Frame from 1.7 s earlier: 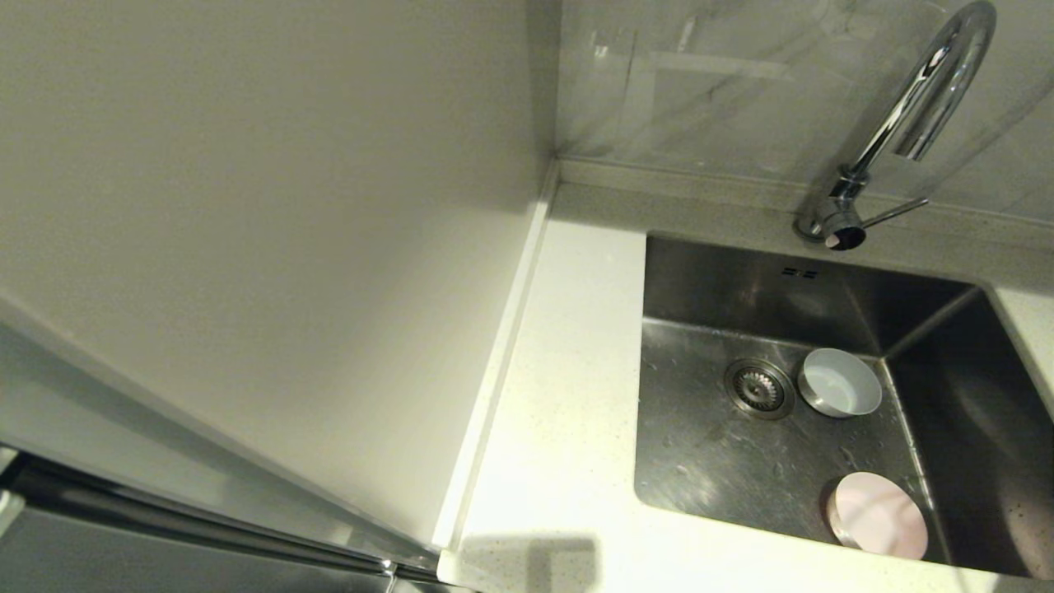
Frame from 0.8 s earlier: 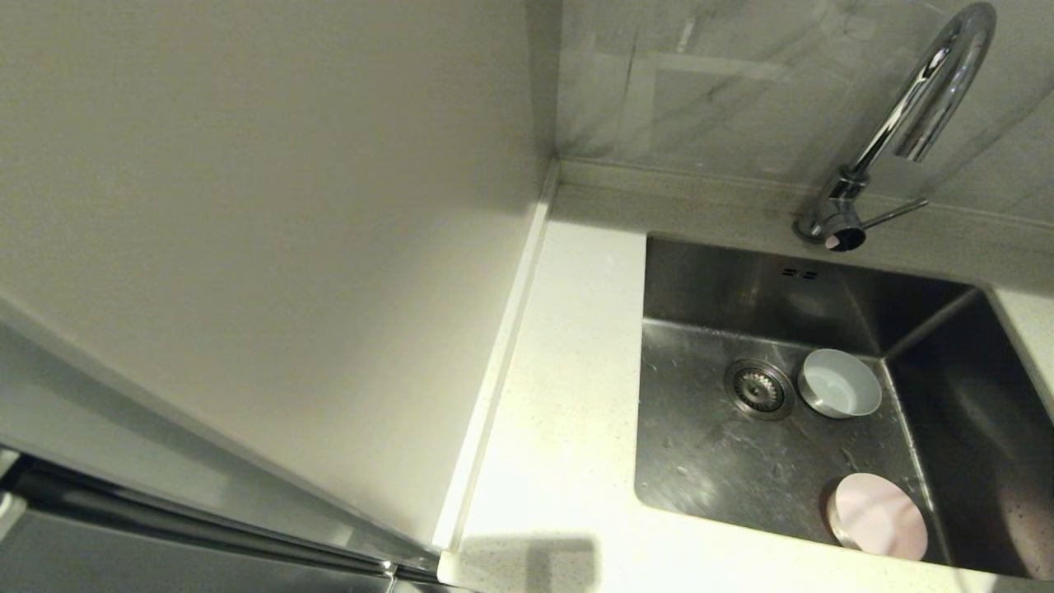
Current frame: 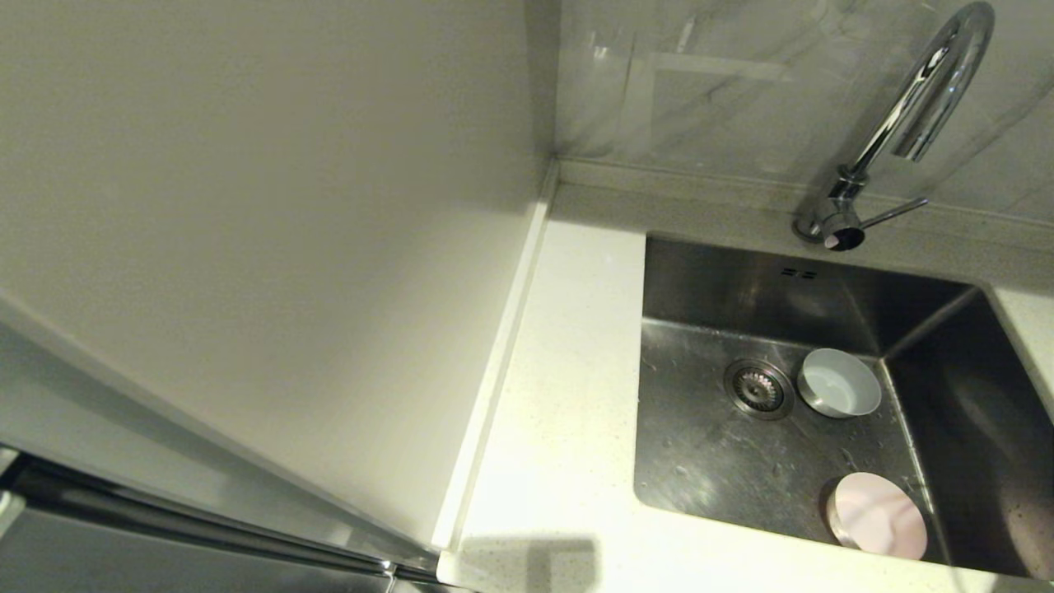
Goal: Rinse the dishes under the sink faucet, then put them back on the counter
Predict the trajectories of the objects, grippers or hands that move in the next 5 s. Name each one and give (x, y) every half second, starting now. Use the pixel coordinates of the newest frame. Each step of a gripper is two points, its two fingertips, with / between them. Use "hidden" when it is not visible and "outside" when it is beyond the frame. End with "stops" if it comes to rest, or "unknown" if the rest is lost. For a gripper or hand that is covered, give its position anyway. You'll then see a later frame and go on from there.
purple plate: hidden hidden hidden hidden hidden (1005, 463) (888, 427) (774, 413) (731, 415) (716, 413) (730, 404)
robot's right gripper: outside outside outside outside outside (1007, 526)/(1010, 525) (844, 436)/(846, 434) (734, 433)/(735, 431) (695, 446)/(696, 445) (675, 447)/(676, 445) (691, 428)/(692, 426)

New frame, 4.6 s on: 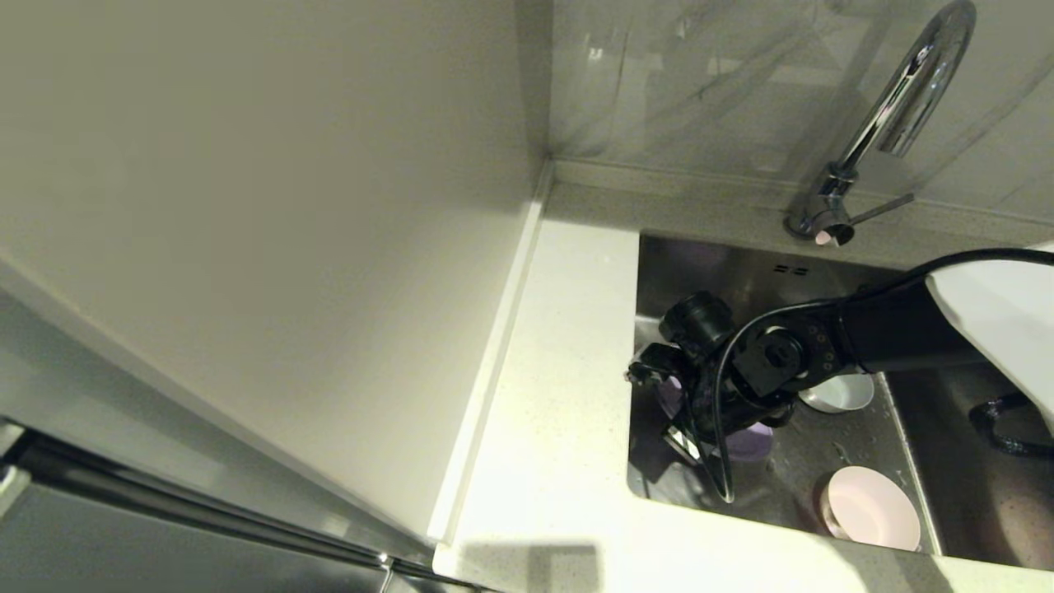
purple plate: (715, 413) (733, 401) (786, 400) (805, 396) (781, 398) (776, 404) (772, 408) (772, 418) (772, 426) stops
robot's right gripper: (674, 446)/(675, 445) (703, 424)/(704, 422) (783, 426)/(784, 425) (770, 420)/(771, 418) (744, 422)/(745, 421) (739, 427)/(740, 425) (735, 429)/(736, 428) (735, 440)/(736, 438) (735, 451)/(736, 449) stops

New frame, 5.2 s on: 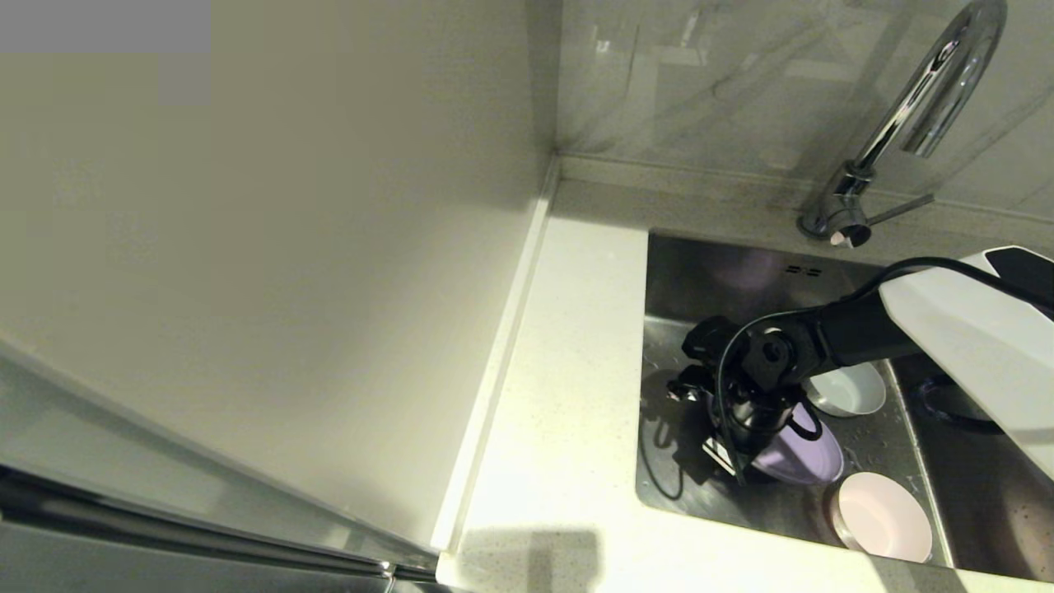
curved chrome faucet spout: (926, 89) (926, 89) (926, 89) (926, 89) (926, 89) (926, 89) (912, 86) (898, 82) stops
robot's right gripper: (737, 456)/(740, 453) (728, 466)/(754, 438) (730, 440)/(769, 405) (808, 379)/(870, 340) (925, 302)/(996, 280) (984, 314)/(987, 313) (853, 234)/(855, 233) (870, 257)/(873, 257) (960, 205)/(963, 206) (938, 161)/(941, 162) (943, 173)/(946, 174)

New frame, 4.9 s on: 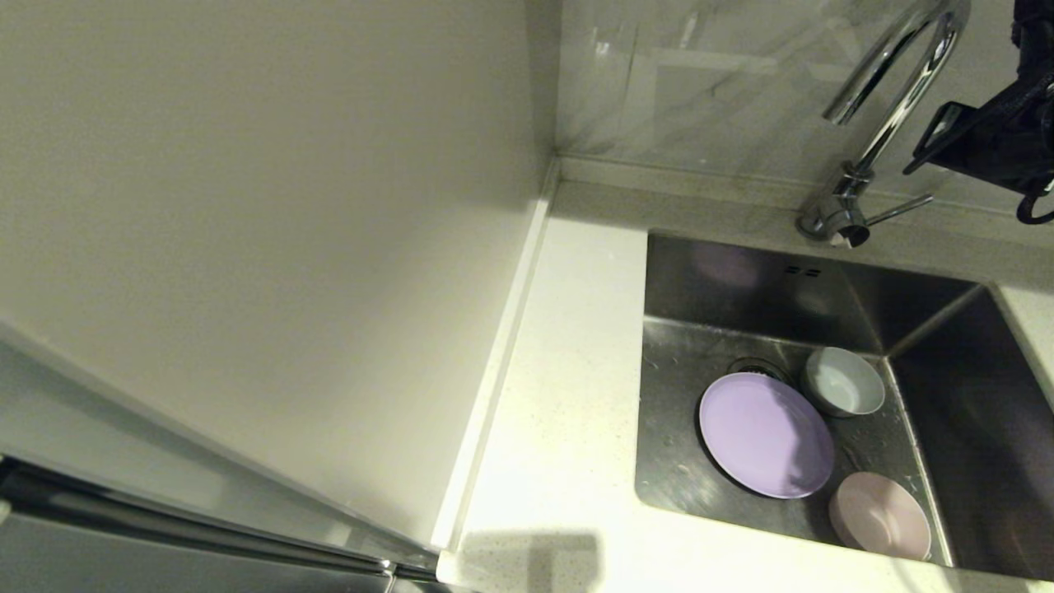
robot's right gripper: (947, 168)/(949, 169) (926, 177)/(928, 178) (926, 179)/(928, 180) (919, 188)/(921, 189) (911, 196)/(913, 197) (914, 211)/(916, 212) (927, 201)/(930, 202) (991, 161)/(993, 162) outside outside outside

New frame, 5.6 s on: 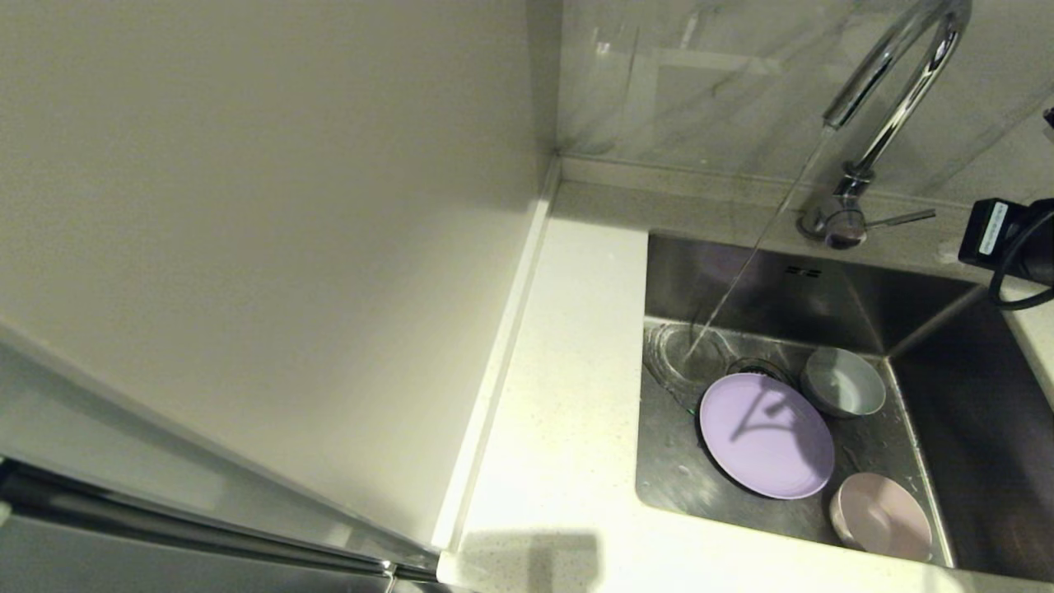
robot's right gripper: (944, 258)/(946, 259) (995, 421)/(998, 421) outside outside outside outside stops

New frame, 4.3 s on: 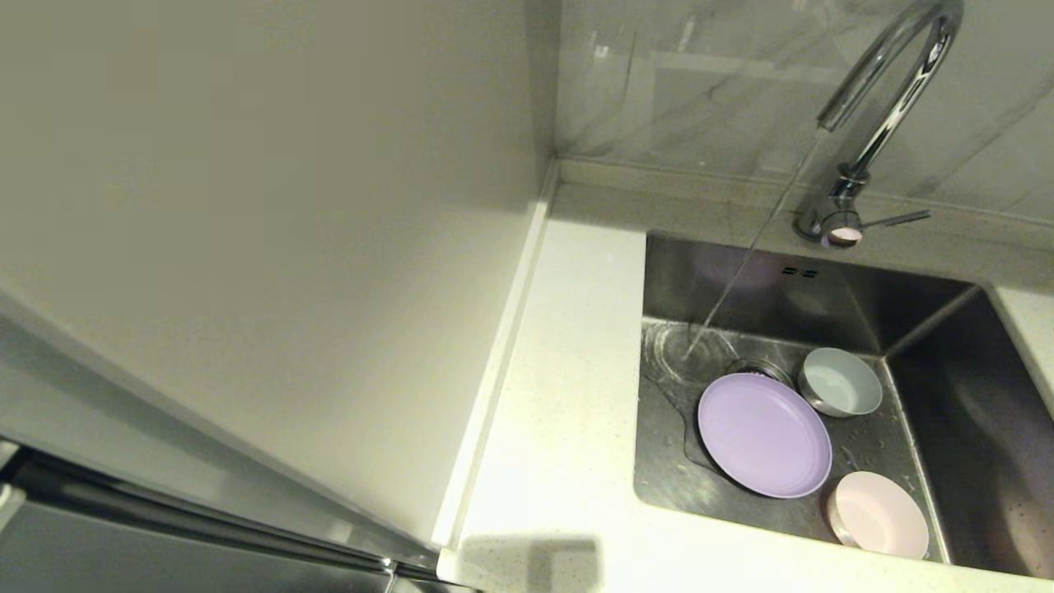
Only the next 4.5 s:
robot's right gripper: outside outside outside outside (846, 254)/(848, 255) (841, 238)/(843, 239) (879, 227)/(881, 228) (893, 222)/(894, 223) (911, 235)/(912, 236) (898, 214)/(899, 215)

